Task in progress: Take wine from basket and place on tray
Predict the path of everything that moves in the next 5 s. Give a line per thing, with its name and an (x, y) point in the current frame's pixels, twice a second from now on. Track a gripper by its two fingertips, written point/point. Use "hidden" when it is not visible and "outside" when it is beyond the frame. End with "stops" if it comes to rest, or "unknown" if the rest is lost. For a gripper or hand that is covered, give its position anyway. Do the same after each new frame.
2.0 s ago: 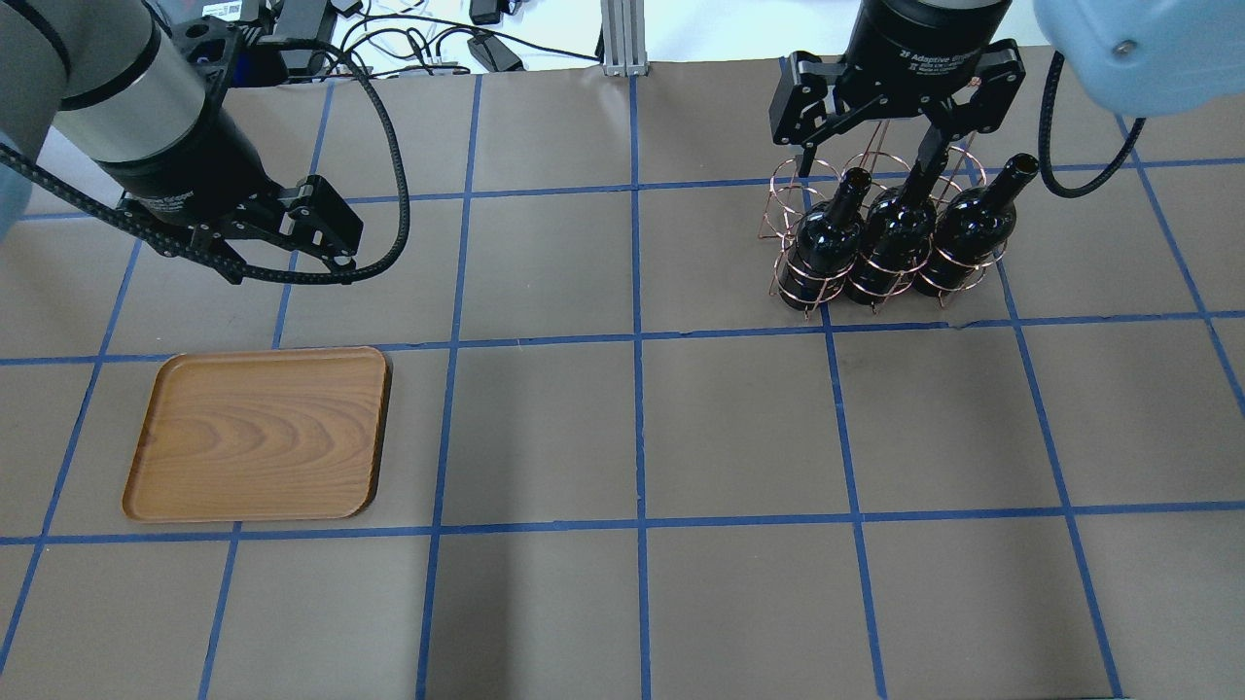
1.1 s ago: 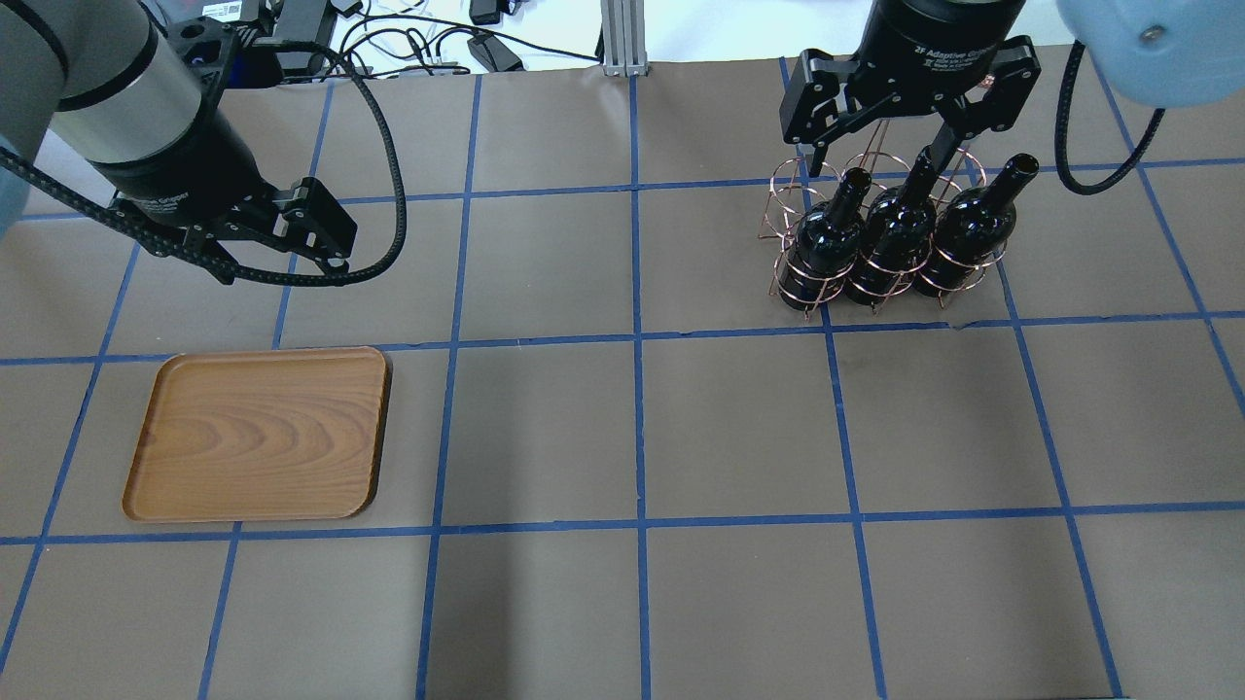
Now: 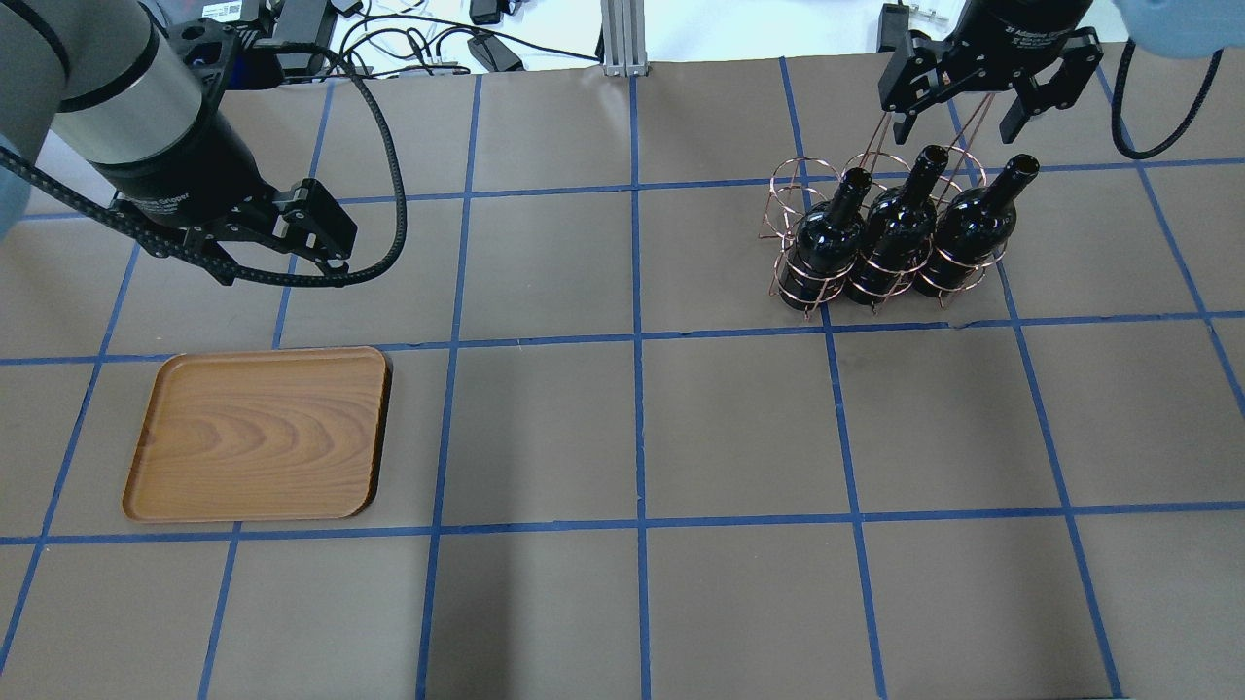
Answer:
dark wine bottle: (895, 233) (895, 233) (895, 233) (897, 226) (915, 223) (961, 228) (1007, 233) (982, 300) (861, 331) (725, 331) (617, 328)
robot's left gripper: (236, 278)/(339, 280) (236, 277)/(339, 280) (233, 278)/(336, 280) (232, 278)/(336, 281) (232, 278)/(336, 281) (232, 274)/(335, 277) (205, 266)/(309, 265) (184, 264)/(288, 259) stops
robot's right gripper: (906, 133)/(1006, 132) (895, 155)/(985, 155) (898, 175)/(961, 175) (911, 164)/(942, 164) (928, 133)/(961, 133) (994, 80)/(1035, 79) (1058, 110)/(1110, 109) (1036, 202)/(1091, 204) (883, 257)/(934, 262) (701, 259)/(743, 267) (589, 263)/(624, 272)

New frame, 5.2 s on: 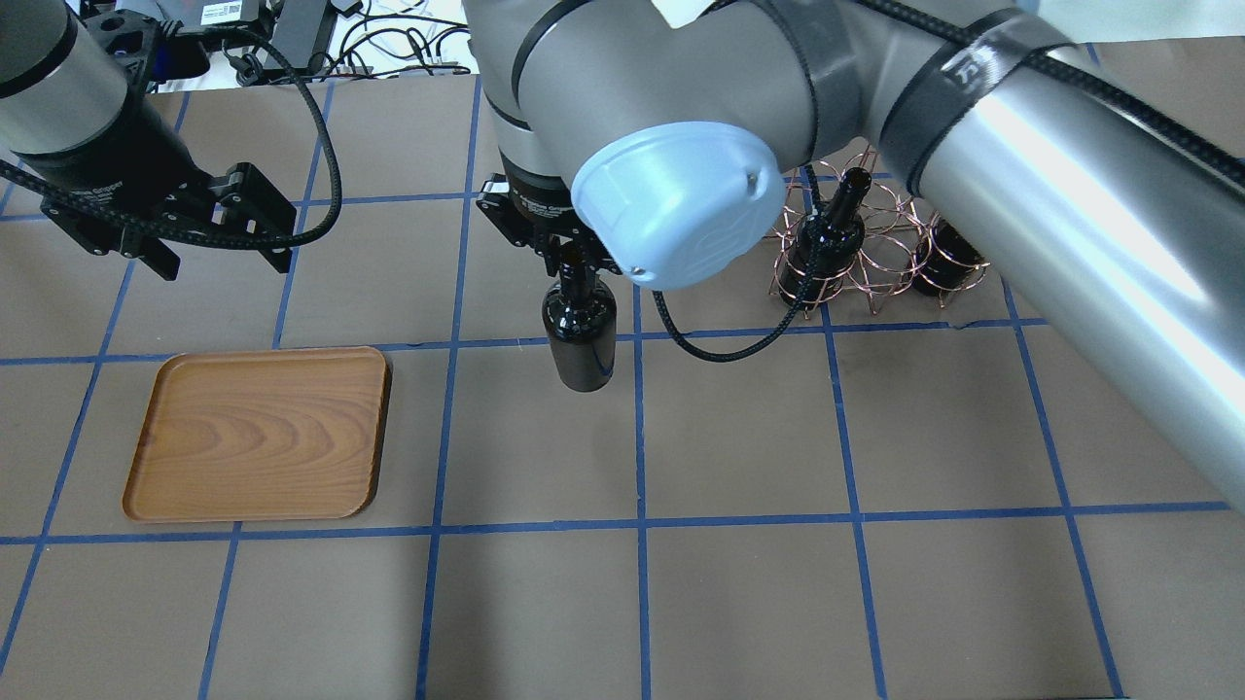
dark wine bottle: (580, 327) (536, 349) (513, 367) (491, 375) (469, 380) stops
robot's left gripper: (178, 271)/(282, 265) (177, 272)/(282, 266) (178, 273)/(283, 267) (178, 270)/(282, 264) (157, 270)/(262, 265) (141, 269)/(247, 266) (132, 277)/(237, 274) (164, 276)/(265, 271) (284, 278)/(383, 272) (359, 304)/(456, 305) (369, 344)/(462, 348)
robot's right gripper: (564, 268)/(597, 278) (517, 292)/(548, 303) (492, 310)/(522, 323) (468, 322)/(496, 337) (442, 326)/(469, 342) (427, 326)/(474, 356) (418, 300)/(498, 347) (562, 247)/(661, 284) (779, 229)/(902, 242) (849, 207)/(972, 207) (856, 188)/(979, 188)

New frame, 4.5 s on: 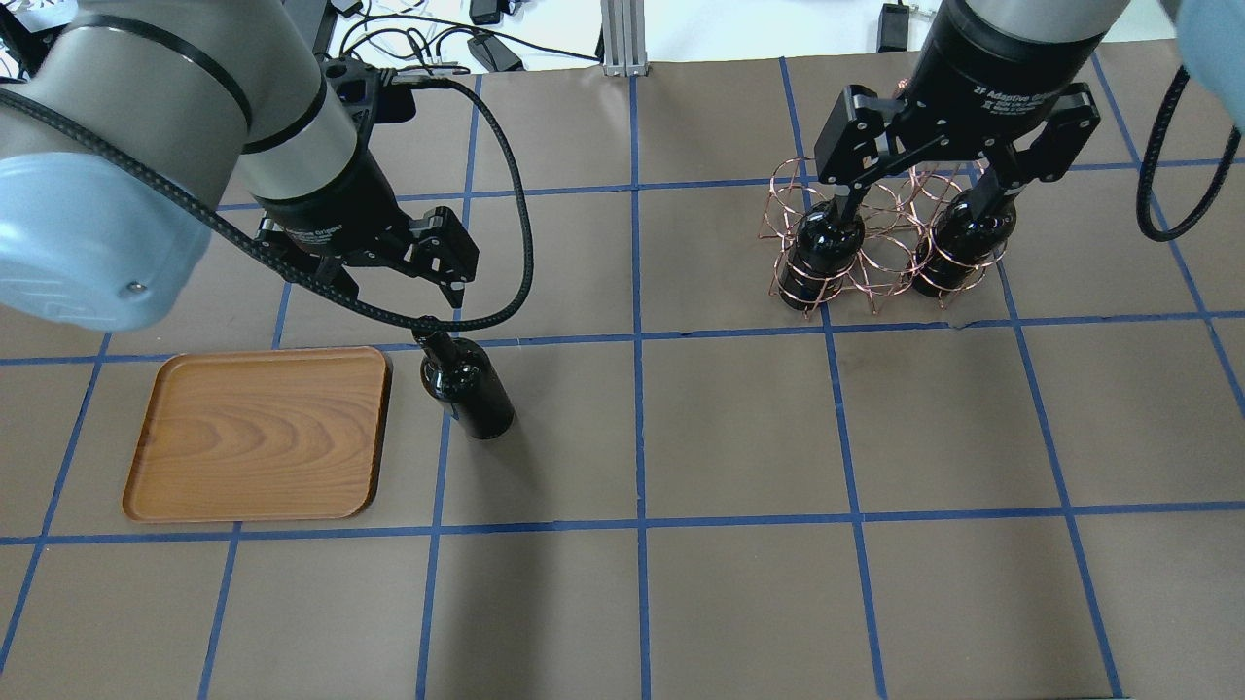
dark wine bottle: (465, 381) (465, 381) (465, 381) (465, 381) (465, 381) (465, 381) (467, 379) (449, 365) (333, 337) (225, 352) (216, 385)
robot's left gripper: (358, 301)/(455, 302) (369, 343)/(462, 347) (386, 333)/(475, 337) (395, 340)/(476, 343) (402, 353)/(471, 357) (410, 357)/(465, 360) (425, 355)/(455, 357) (405, 339)/(435, 342) (277, 297)/(309, 301) (151, 314)/(180, 318) (137, 347)/(164, 351)
robot's right gripper: (848, 211)/(971, 211) (856, 188)/(979, 188) stops

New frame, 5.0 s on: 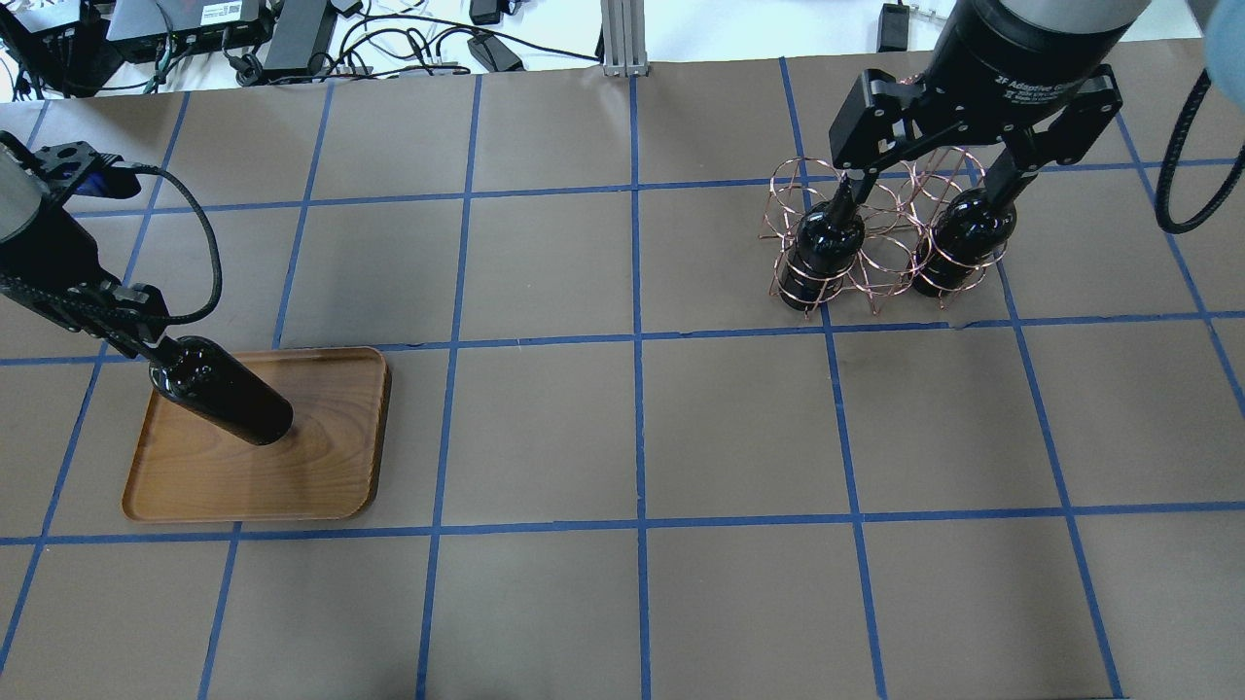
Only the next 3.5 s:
robot's left gripper: (136, 349)/(163, 353) (131, 358)/(158, 362) (126, 360)/(153, 363) (104, 363)/(174, 364) (113, 312)/(207, 305) (180, 291)/(283, 291) (246, 286)/(351, 284) (250, 285)/(355, 285)

